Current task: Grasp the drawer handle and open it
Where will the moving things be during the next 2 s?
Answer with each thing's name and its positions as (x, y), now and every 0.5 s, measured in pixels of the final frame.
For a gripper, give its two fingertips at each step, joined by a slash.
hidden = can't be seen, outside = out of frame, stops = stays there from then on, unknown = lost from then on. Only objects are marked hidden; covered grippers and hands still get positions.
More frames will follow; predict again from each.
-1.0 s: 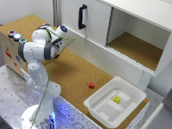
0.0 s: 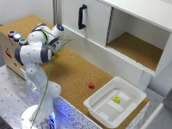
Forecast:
gripper: (51, 50)/(45, 43) (50, 51)/(44, 44) (50, 52)/(45, 45) (49, 50)/(46, 47) (49, 50)/(47, 48)

